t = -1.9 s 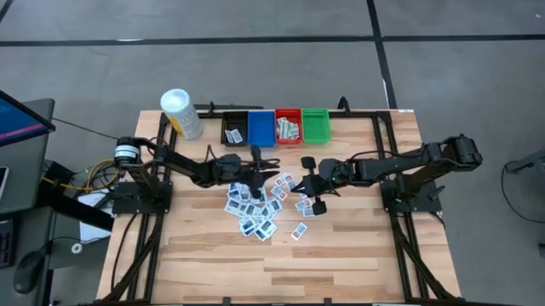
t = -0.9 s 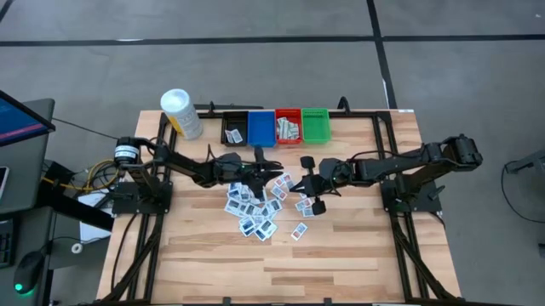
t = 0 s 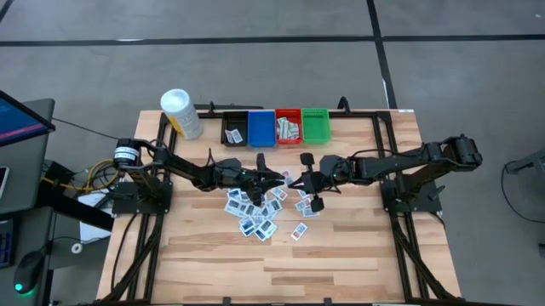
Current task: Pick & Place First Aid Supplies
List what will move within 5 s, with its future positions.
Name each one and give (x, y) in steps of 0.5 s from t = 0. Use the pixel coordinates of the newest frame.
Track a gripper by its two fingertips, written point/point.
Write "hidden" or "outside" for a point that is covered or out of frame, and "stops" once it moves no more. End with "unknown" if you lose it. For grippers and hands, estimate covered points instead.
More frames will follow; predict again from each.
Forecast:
white antiseptic wipe packet: (289, 183) (287, 184) (287, 184) (287, 183) (284, 175) (268, 142) (250, 126) (242, 125) (239, 124) (237, 130) (236, 134)
robot's left gripper: (285, 178)/(284, 182) (285, 178)/(284, 182) (285, 177)/(284, 181) (284, 179)/(284, 179) (283, 174)/(283, 174) (269, 139)/(269, 140) (241, 126)/(241, 127) (240, 128)/(240, 128) (236, 129)/(236, 130) (234, 125)/(237, 127) (234, 124)/(238, 128)

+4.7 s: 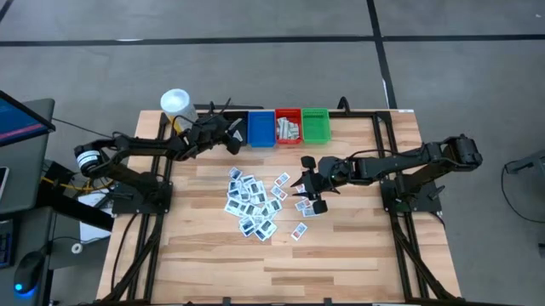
robot's left gripper: (233, 124)/(237, 127) (235, 126)/(239, 131) (235, 128)/(238, 132) (236, 130)/(239, 134) (245, 145)/(247, 149) (250, 149)/(252, 154) stops
robot's right gripper: (293, 193)/(291, 186) (293, 193)/(291, 186) (293, 194)/(291, 187) (296, 195)/(294, 188) (304, 215)/(302, 209) (306, 217)/(304, 211) (305, 217)/(304, 212) (305, 214)/(305, 213) (304, 209)/(304, 209) (315, 207)/(314, 206) (317, 213)/(317, 208)

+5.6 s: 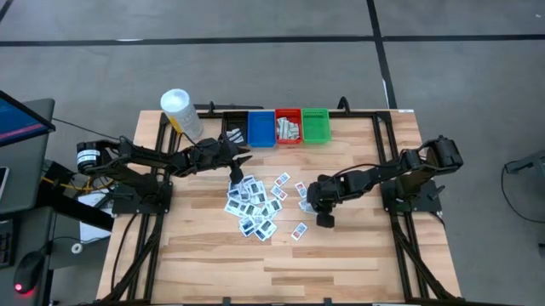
white antiseptic wipe packet: (312, 210) (311, 208) (301, 191) (295, 171) (292, 154) (288, 157) (284, 169) (281, 177) (279, 182) (277, 187) hidden
robot's left gripper: (250, 151)/(252, 156) (250, 151)/(252, 156) (251, 148)/(253, 154) (248, 137)/(250, 142) (253, 134)/(254, 139) (260, 145)/(262, 153) (261, 166)/(264, 174) (258, 174)/(262, 182) (259, 172)/(264, 180) (260, 175)/(264, 182) (256, 177)/(260, 184)
robot's right gripper: (317, 209)/(317, 208) (315, 209)/(315, 209) (304, 200)/(304, 200) (294, 167)/(294, 167) (293, 148)/(293, 148) (287, 156)/(287, 156) (288, 165)/(288, 165) (274, 179)/(274, 179) (269, 179)/(269, 179) (270, 186)/(270, 186) (266, 203)/(265, 196)

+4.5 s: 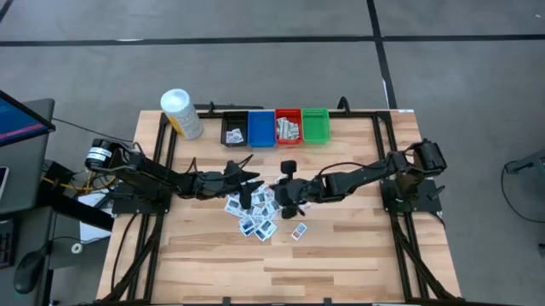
robot's right gripper: (270, 186)/(270, 186) (266, 203)/(265, 196) (269, 199)/(268, 187) (272, 196)/(271, 189) (272, 192)/(272, 192) (273, 189)/(273, 189) (276, 185)/(276, 185) (275, 184)/(275, 184) (270, 186)/(270, 186) stops

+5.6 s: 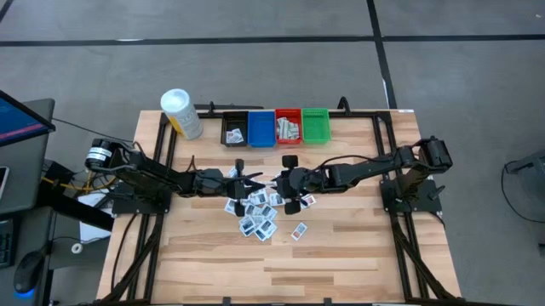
white antiseptic wipe packet: (268, 184) (255, 164) (245, 136) (238, 126) (238, 131) stops
white antiseptic wipe packet: (307, 202) hidden (307, 202) (307, 202) (307, 202) (305, 202) (302, 202) (304, 203) (299, 194) (289, 178) (282, 167)
robot's left gripper: (265, 186)/(265, 186) (258, 166)/(258, 167) (242, 131)/(242, 131) (235, 122)/(236, 123) (236, 124)/(239, 127) (251, 150)/(253, 154) (254, 151)/(255, 155) (254, 151)/(255, 155) (255, 154)/(256, 158) (256, 155)/(259, 162) (270, 159)/(273, 167)
robot's right gripper: (272, 187)/(272, 182) (289, 189)/(289, 182) (311, 184)/(311, 178) (311, 184)/(312, 178) (310, 187)/(311, 181) (311, 201)/(310, 195) (309, 204)/(309, 199) (310, 203)/(310, 203) (306, 194)/(306, 194) (296, 176)/(296, 176) (287, 166)/(287, 166)

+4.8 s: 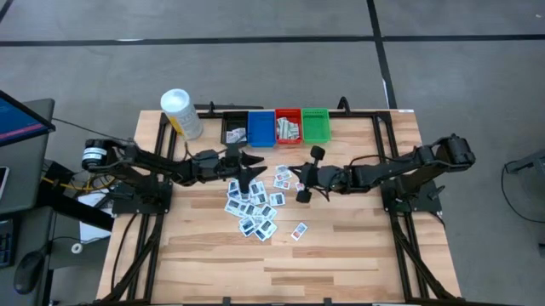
white antiseptic wipe packet: (284, 168) (281, 165) (278, 163) (278, 163) (278, 165) (278, 168) (278, 171) (264, 147) (245, 122) (239, 130) (238, 131)
robot's left gripper: (265, 159)/(267, 167) (274, 161)/(276, 169) (275, 161)/(277, 168) (275, 164)/(276, 166) (275, 167)/(275, 167) (275, 168)/(275, 168) (276, 173)/(276, 174) (263, 141)/(264, 142) (243, 121)/(243, 121) (237, 121)/(240, 124) (259, 154)/(261, 158)
robot's right gripper: (290, 169)/(290, 169) (286, 164)/(286, 164) (285, 163)/(285, 163) (284, 165)/(284, 165) (287, 160)/(291, 153) (280, 177)/(281, 168) (291, 152)/(291, 151) (303, 164)/(304, 163) (304, 173)/(304, 172) (301, 179)/(302, 177) (303, 189)/(303, 181)

